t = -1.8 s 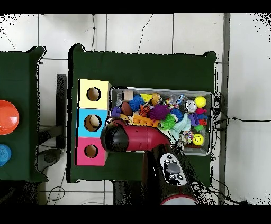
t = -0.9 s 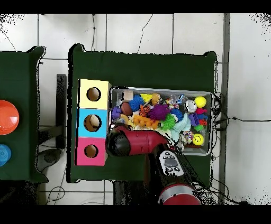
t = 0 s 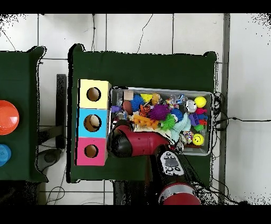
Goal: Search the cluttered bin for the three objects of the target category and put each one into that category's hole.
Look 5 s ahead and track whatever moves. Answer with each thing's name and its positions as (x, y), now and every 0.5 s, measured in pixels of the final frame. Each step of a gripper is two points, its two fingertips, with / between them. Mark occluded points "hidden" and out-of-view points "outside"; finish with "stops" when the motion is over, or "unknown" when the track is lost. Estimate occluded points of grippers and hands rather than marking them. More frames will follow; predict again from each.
clear capsule with blue toy: (122, 116) (122, 116) (124, 115) (124, 115) (124, 115) (119, 115) (118, 115) (119, 119) (121, 125) (119, 128) (130, 129)
purple building block: (116, 109) (116, 109) (116, 109) (116, 109) (116, 108) (116, 105) (118, 102) (118, 99) stops
robot gripper: (115, 118)/(129, 119) (115, 118)/(129, 119) (117, 117)/(132, 119) (118, 117)/(132, 119) (117, 117)/(131, 119) (113, 118)/(126, 119) (112, 118)/(123, 119) (113, 121)/(124, 122) (114, 128)/(124, 129) (112, 133)/(121, 134) (101, 139)/(111, 139)

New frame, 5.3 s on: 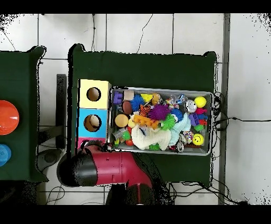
robot gripper: (92, 143)/(102, 144) (89, 148)/(99, 148) (101, 145)/(114, 146) (118, 141)/(132, 142) (130, 138)/(145, 139) (136, 136)/(151, 137) (136, 134)/(150, 135) (134, 132)/(149, 133) (134, 131)/(148, 132) (134, 130)/(148, 131) (136, 130)/(151, 131)

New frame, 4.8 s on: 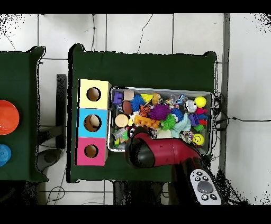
robot gripper: (134, 130)/(148, 131) (140, 130)/(154, 131) (141, 131)/(155, 132) (138, 130)/(153, 131) (137, 130)/(152, 131) (141, 130)/(155, 131) (140, 132)/(155, 132) (140, 135)/(154, 133) (141, 137)/(154, 133) stops

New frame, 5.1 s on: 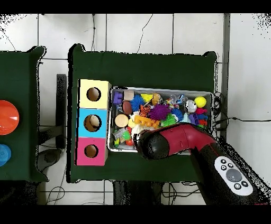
robot gripper: (141, 138)/(153, 131) (142, 137)/(152, 128) (142, 136)/(152, 127) (143, 136)/(152, 126) (145, 137)/(153, 125) (147, 137)/(153, 125) (145, 138)/(151, 125) (145, 139)/(150, 126) (145, 139)/(150, 126) (146, 139)/(150, 126) (147, 139)/(151, 126)

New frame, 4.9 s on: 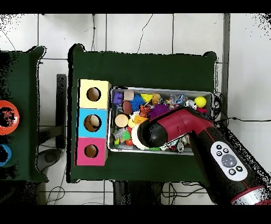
robot gripper: (147, 139)/(151, 126) (148, 140)/(151, 126) (148, 140)/(150, 127) (148, 141)/(149, 128) (149, 142)/(149, 128) (151, 142)/(149, 128) (153, 142)/(149, 129) (155, 142)/(148, 130) (155, 142)/(148, 130) (155, 142)/(148, 130) (151, 142)/(153, 129)

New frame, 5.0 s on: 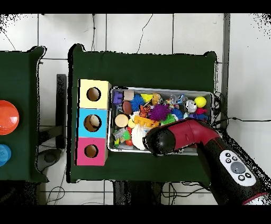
clear capsule with blue toy: hidden hidden hidden hidden hidden hidden hidden (97, 143) (97, 141) (95, 147) (91, 148)
robot gripper: (150, 142)/(154, 128) (148, 141)/(155, 129) (148, 140)/(154, 130) (147, 139)/(153, 130) (142, 139)/(148, 130) (129, 141)/(136, 132) (104, 146)/(113, 139) (92, 146)/(103, 143) (91, 144)/(103, 144) (89, 149)/(101, 149) (86, 149)/(97, 150)

